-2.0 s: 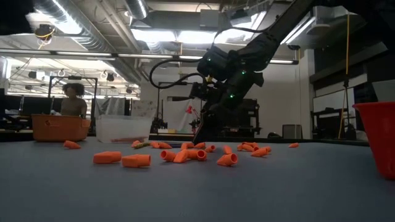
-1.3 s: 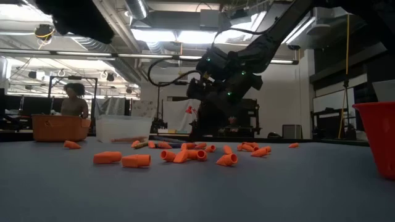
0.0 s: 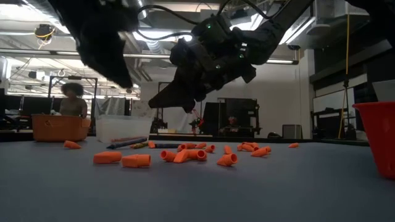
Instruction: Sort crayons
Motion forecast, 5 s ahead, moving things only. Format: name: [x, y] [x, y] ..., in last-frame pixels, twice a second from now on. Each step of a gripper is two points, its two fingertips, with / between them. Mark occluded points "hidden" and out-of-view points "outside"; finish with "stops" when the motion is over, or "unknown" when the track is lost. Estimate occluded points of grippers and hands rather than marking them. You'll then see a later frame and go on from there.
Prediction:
robot's left gripper: [128, 87]/[131, 86] [121, 130]/[124, 132] [123, 142]/[127, 144] [123, 146]/[125, 147] [121, 146]/[122, 146] [87, 97]/[87, 97] outside outside outside [10, 52]/[2, 39] [94, 64]/[92, 60]
robot's right gripper: [151, 101]/[151, 101] [169, 85]/[169, 85] [189, 81]/[189, 81] [204, 86]/[204, 86] [206, 96]/[206, 96] [206, 122]/[206, 122] [180, 122]/[180, 122] [170, 122]/[171, 122] [171, 144]/[172, 141] [173, 149]/[174, 147] [170, 146]/[170, 146]

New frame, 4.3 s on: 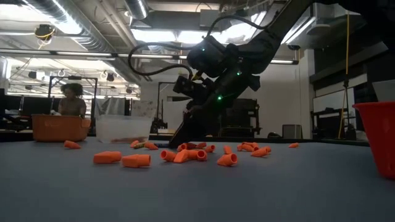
dark blue crayon: [172, 146] [172, 146] [164, 143] [154, 122] [143, 102] [144, 90] [143, 89] [143, 89] hidden hidden hidden
robot's left gripper: outside [77, 59]/[75, 53] [108, 69]/[107, 67] [121, 76]/[122, 75] [125, 84]/[126, 82] [127, 85]/[129, 83] [128, 85]/[129, 83] [128, 84]/[128, 84] [103, 83]/[103, 83] outside outside
robot's right gripper: [173, 148]/[173, 146] [171, 146]/[171, 146] [163, 140]/[163, 140] [154, 128]/[154, 128] [139, 96]/[139, 96] [136, 79]/[136, 80] [136, 76]/[135, 77] [136, 76]/[135, 78] [140, 91]/[139, 97] [148, 115]/[149, 120] [149, 117]/[150, 121]

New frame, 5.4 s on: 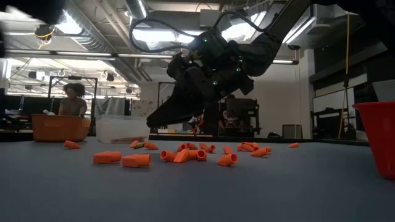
yellow-green crayon piece: [139, 146] [139, 146] [139, 146] [139, 146] [139, 146] [132, 145] [138, 130] [143, 115] [149, 101] [121, 87] [96, 79]
robot's left gripper: outside [117, 86]/[124, 81] [136, 114]/[144, 111] [141, 135]/[149, 134] [142, 149]/[150, 149] [145, 150]/[146, 149] [145, 150]/[145, 150] [144, 145]/[145, 145] [156, 107]/[156, 106] [113, 81]/[113, 81] [96, 78]/[96, 78]
robot's right gripper: [149, 117]/[150, 121] [167, 130]/[168, 134] [203, 101]/[203, 107] [250, 54]/[246, 61] [300, 41]/[296, 49] [329, 44]/[322, 53] [325, 46]/[319, 54] [320, 50]/[313, 57] [318, 53]/[312, 59] stops

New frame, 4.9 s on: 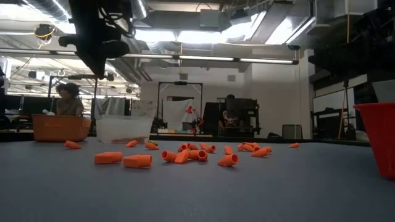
yellow-green crayon piece: [100, 77] [86, 83] hidden hidden hidden hidden hidden hidden hidden hidden hidden
short yellow-green crayon piece: [152, 143] [152, 143] [152, 143] [152, 143] [152, 143] [152, 143] [153, 143] [154, 143] [155, 143] [157, 141] [169, 120]
robot's left gripper: [100, 78]/[101, 78] [85, 83]/[86, 84] [93, 90]/[100, 91] [136, 79]/[142, 76] [150, 88]/[158, 84] [159, 117]/[167, 113] [153, 131]/[161, 128] [153, 144]/[160, 141] [151, 149]/[156, 147] [152, 149]/[153, 149] [170, 124]/[171, 124]

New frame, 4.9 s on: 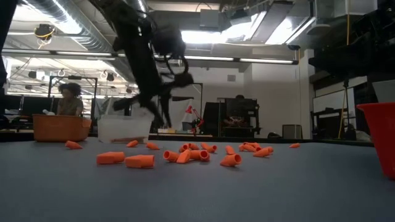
short yellow-green crayon piece: [167, 126] [180, 84] [116, 82] [83, 81] hidden hidden hidden hidden hidden hidden hidden
robot's left gripper: [167, 131]/[167, 131] [181, 87]/[181, 86] [124, 83]/[124, 83] [80, 82]/[80, 82] [73, 80]/[78, 82] [77, 78]/[79, 79] [103, 92]/[103, 92] [119, 79]/[119, 79] [116, 78]/[116, 78] [114, 78]/[114, 78] [119, 79]/[119, 79]

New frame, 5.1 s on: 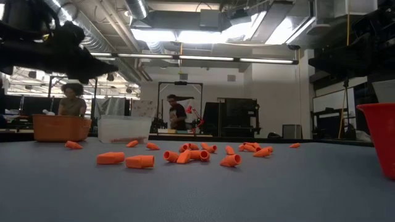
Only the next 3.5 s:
robot's left gripper: [119, 72]/[119, 72] [107, 33]/[107, 33] [104, 26]/[104, 26] [105, 28]/[105, 28] [105, 57]/[105, 57] stops

